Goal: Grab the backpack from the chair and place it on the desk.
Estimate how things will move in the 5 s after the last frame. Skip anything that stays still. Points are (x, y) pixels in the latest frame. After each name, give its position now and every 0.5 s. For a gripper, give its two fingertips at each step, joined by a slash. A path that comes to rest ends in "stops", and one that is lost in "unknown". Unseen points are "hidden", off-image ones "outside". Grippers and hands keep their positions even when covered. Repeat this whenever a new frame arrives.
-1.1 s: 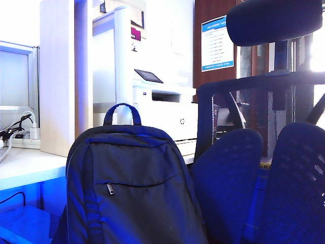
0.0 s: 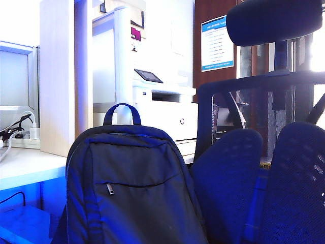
dark backpack: (135, 191) (135, 191) (135, 191) (135, 191) (135, 190) (138, 189) (109, 167) (78, 91) (26, 50) (11, 85) (8, 140)
left gripper: outside outside outside (78, 101)/(54, 117) (96, 127)/(78, 138) (104, 149)/(94, 149) (98, 98)/(91, 97) outside outside outside outside
right gripper: outside outside outside (278, 1)/(301, 14) (252, 7)/(282, 41) (238, 10)/(266, 49) (243, 31)/(251, 41) outside outside outside outside

